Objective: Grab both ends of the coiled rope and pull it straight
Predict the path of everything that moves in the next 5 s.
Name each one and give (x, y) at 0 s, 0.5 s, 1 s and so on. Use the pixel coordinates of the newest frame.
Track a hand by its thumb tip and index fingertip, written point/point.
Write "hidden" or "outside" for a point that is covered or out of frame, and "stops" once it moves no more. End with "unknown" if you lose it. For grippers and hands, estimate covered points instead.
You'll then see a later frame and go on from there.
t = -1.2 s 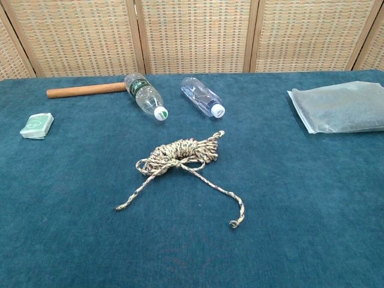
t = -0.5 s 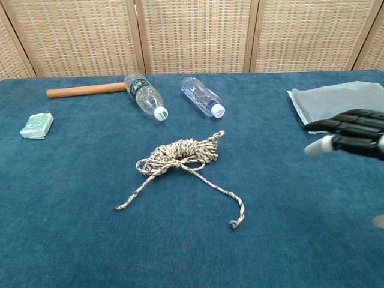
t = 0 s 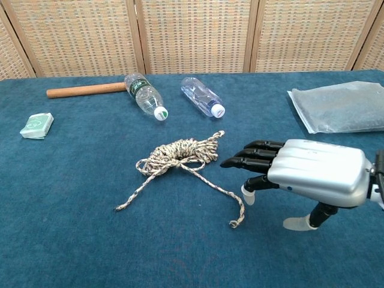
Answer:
left robot hand: outside outside outside outside outside outside (15, 197)/(48, 133) (75, 210)/(100, 172) (116, 217)/(131, 192) (133, 215)/(143, 193) (131, 210)/(140, 191)
right robot hand: (284, 224)/(251, 204) (259, 224)/(239, 212) (246, 226)/(235, 218) (238, 226)/(234, 222) (234, 222)/(236, 220) (237, 216)/(239, 214) (241, 213)/(243, 211) stops

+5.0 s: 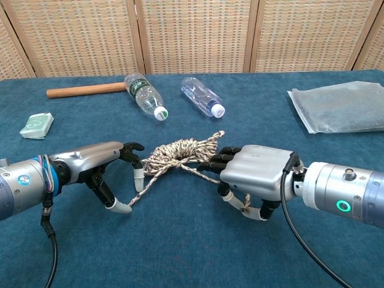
coiled speckled beige rope: (182, 161) (182, 161) (182, 160) (182, 160) (182, 160) (182, 160) (179, 159) (175, 159) (173, 159) (172, 157) (171, 151)
left robot hand: (131, 210)/(140, 191) (130, 207)/(137, 191) (127, 201)/(132, 190) (129, 197)/(130, 191) (130, 191)/(129, 189) (124, 183)/(123, 182) (98, 156)/(97, 154) (70, 129)/(69, 127) (50, 125)/(49, 124) (32, 126)/(31, 124) (27, 127)/(26, 125)
right robot hand: (242, 212)/(245, 209) (243, 211)/(246, 208) (246, 209)/(248, 207) (245, 209)/(247, 206) (246, 209)/(248, 206) (246, 205)/(249, 203) (264, 186)/(266, 183) (288, 165)/(290, 163) (315, 156)/(317, 153) (334, 147)/(336, 144) (345, 145)/(347, 143)

